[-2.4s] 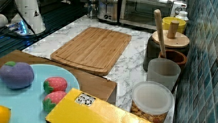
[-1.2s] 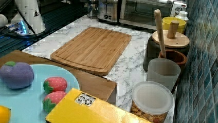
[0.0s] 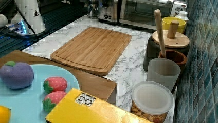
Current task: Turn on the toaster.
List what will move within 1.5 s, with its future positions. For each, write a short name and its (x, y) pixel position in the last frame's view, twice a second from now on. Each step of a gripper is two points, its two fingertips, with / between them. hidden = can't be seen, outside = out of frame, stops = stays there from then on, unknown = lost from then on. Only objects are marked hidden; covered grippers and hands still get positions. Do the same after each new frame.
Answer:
toaster lever: (106, 5) (105, 8) (105, 10) (105, 12)
robot gripper: (105, 4)/(107, 4) (104, 6)/(107, 6) (104, 8)/(107, 9) (104, 10)/(107, 11)

